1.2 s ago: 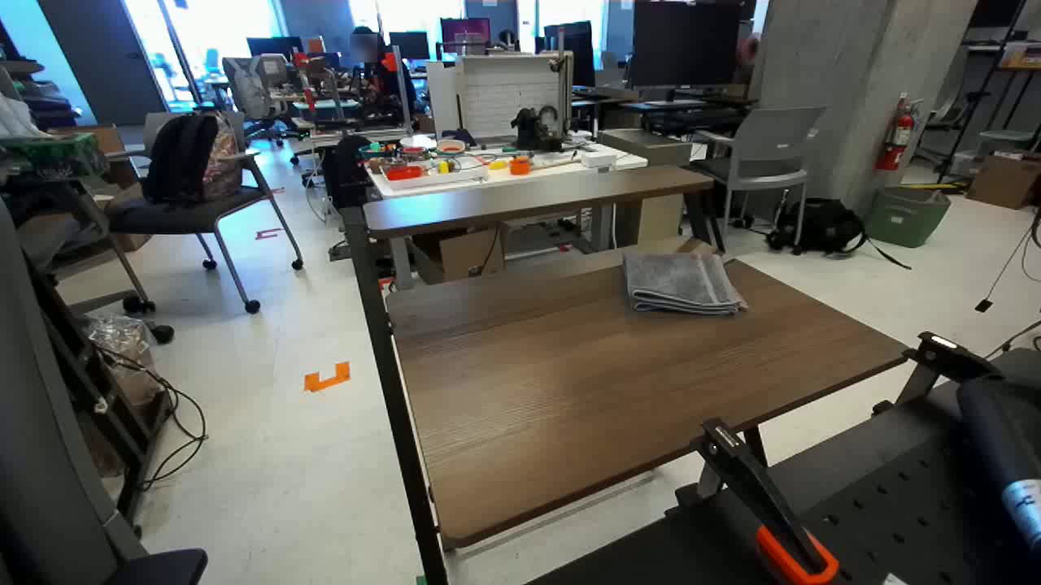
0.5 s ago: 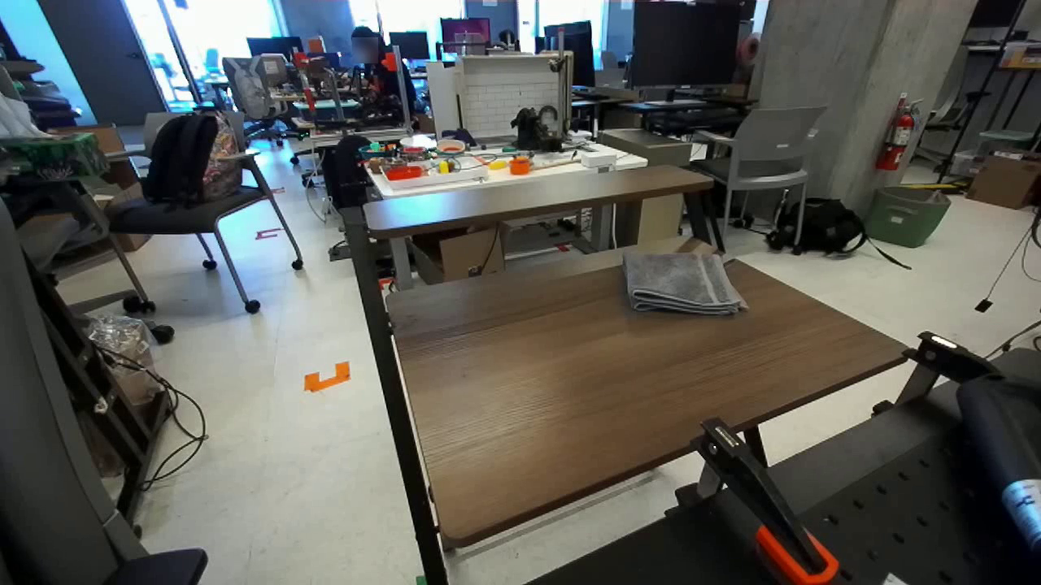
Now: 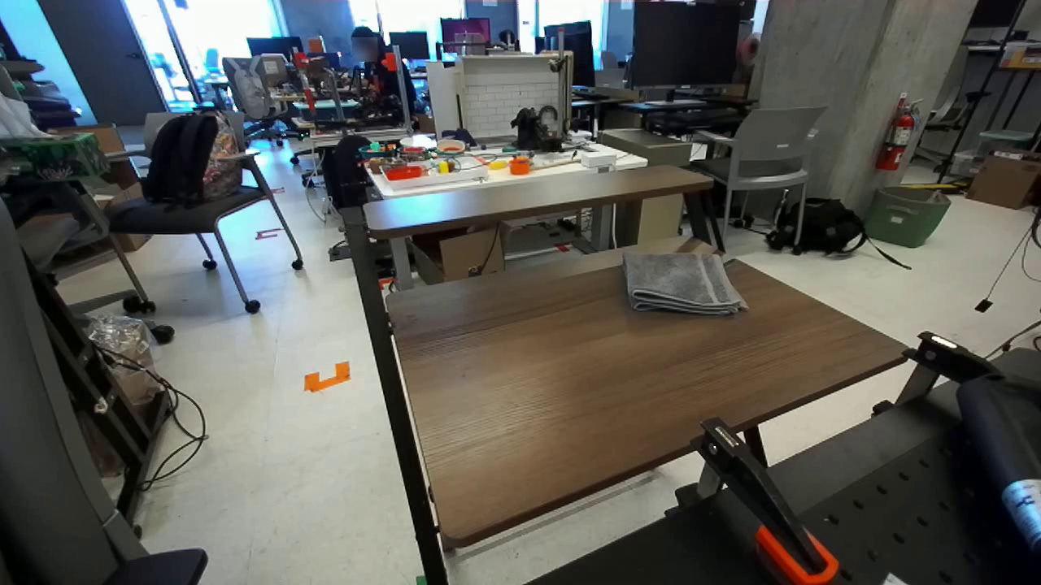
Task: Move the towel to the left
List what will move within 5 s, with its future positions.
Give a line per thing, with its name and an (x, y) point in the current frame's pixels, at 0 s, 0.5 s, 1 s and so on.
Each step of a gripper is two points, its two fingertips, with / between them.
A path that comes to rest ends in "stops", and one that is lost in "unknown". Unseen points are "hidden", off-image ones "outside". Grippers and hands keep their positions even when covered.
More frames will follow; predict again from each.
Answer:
gripper: outside outside (905, 16)/(798, 19) (861, 89)/(769, 97) (868, 141)/(783, 155) (856, 179)/(777, 194) (840, 186)/(762, 197) (774, 213)/(706, 213) (735, 240)/(676, 234) (719, 261)/(664, 255) (716, 290)/(662, 285)

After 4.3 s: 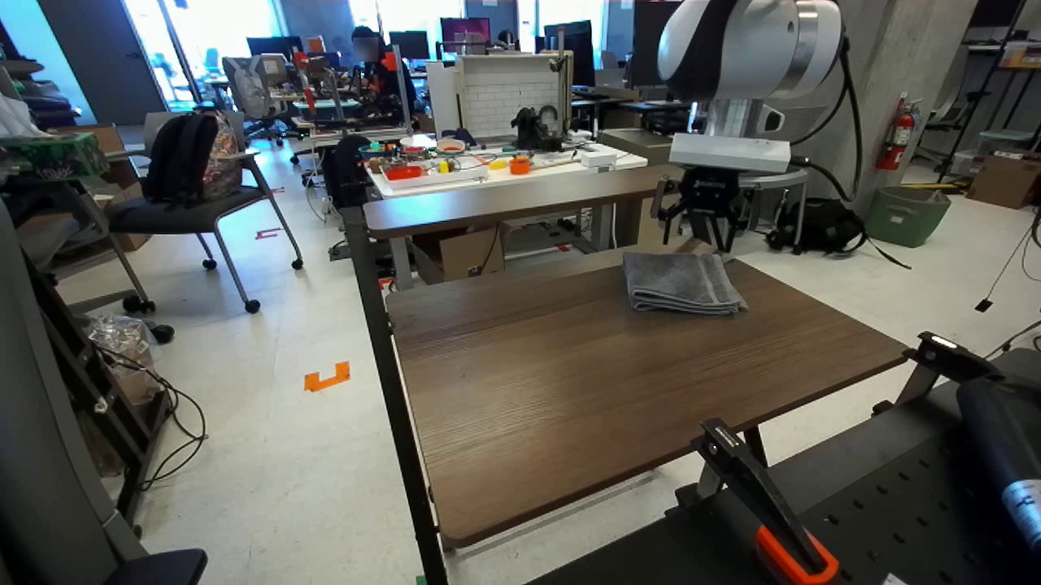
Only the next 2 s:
folded gray towel: (682, 283) (673, 285) (665, 288) (636, 298) (593, 314)
gripper: (725, 250)/(669, 244) (716, 277)/(662, 271) (709, 293)/(655, 291) (670, 314)/(615, 319) (622, 325)/(565, 335)

